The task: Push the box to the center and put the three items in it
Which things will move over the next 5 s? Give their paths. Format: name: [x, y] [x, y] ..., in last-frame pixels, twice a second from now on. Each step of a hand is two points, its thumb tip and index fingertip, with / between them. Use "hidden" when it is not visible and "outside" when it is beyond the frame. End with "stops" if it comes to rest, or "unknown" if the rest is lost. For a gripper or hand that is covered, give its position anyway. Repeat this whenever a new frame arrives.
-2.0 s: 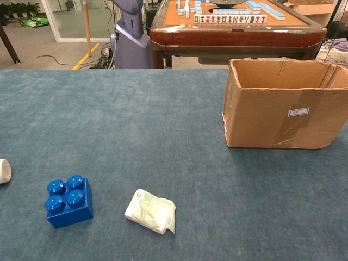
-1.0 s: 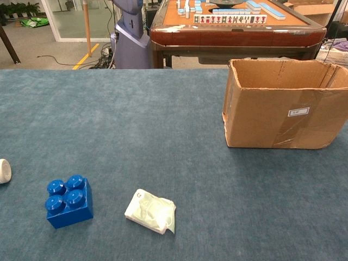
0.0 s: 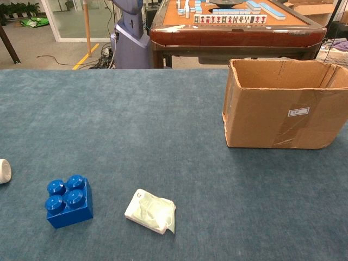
brown cardboard box: [287, 103] [287, 103] [287, 103] [268, 104] [241, 106] [206, 109] [176, 110] [147, 113] stops
right robot hand: outside outside [343, 139]/[341, 99] [315, 145]/[313, 103] [289, 150]/[283, 106] [264, 156]/[254, 108] [241, 157]/[229, 108] [219, 157]/[207, 110] [283, 135]/[265, 80] [347, 120]/[339, 57] outside

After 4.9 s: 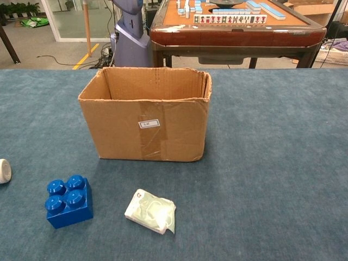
white plastic bottle: [3, 171] [3, 171] [3, 171] [3, 171] [3, 171] [3, 171] [4, 161] hidden [15, 48] [52, 56] [89, 60]
left robot hand: outside outside outside outside [0, 190]/[4, 154] [0, 185]/[1, 157] [0, 175]/[0, 149] outside [9, 67]/[16, 32] [46, 75]/[54, 41] [83, 78]/[93, 46]

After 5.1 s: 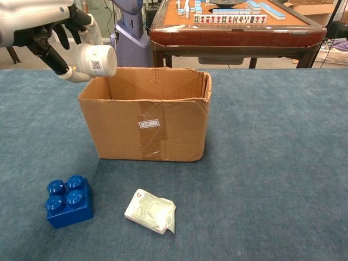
blue toy building block: [70, 202] [70, 202] [70, 202] [70, 202] [70, 202] [70, 202] [70, 202] [70, 202] [57, 206] [52, 204] [39, 146]
left robot hand: [89, 78]/[98, 46] [88, 88]/[109, 23] [39, 98]/[70, 47] [0, 141]/[4, 88] [0, 196]/[20, 142] [1, 221]/[61, 172] [24, 220]/[84, 183] [28, 220]/[88, 185] [30, 223]/[79, 195] [29, 223]/[74, 193] [20, 168]/[62, 131]

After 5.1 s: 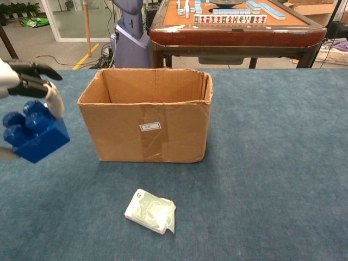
blue toy building block: [36, 132] [49, 76] [114, 88] [172, 112] hidden hidden hidden hidden hidden hidden hidden
left robot hand: [18, 154]/[59, 116] [38, 100]/[69, 59] [77, 93]/[112, 39] [91, 96]/[139, 25] [49, 128]/[106, 63] [10, 191]/[67, 137] [23, 231]/[79, 180] [62, 240]/[113, 192] [89, 243]/[136, 197] [111, 244]/[158, 197] [123, 243]/[170, 195]

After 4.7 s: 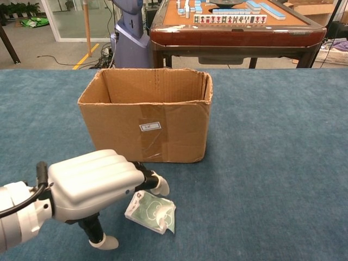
pale green tissue pack: [151, 212] [151, 212] [150, 212] [151, 214] [149, 217] [144, 206] [102, 154] [71, 85] [109, 71] hidden hidden
left robot hand: [117, 244]/[166, 194] [127, 243]/[173, 195] [136, 235]/[170, 201] [141, 232]/[169, 206] [146, 226]/[162, 213] [145, 213]/[152, 203] [101, 159]/[107, 150] [71, 89]/[78, 77] [107, 72]/[112, 62] [96, 93]/[118, 43] [37, 109]/[70, 39]

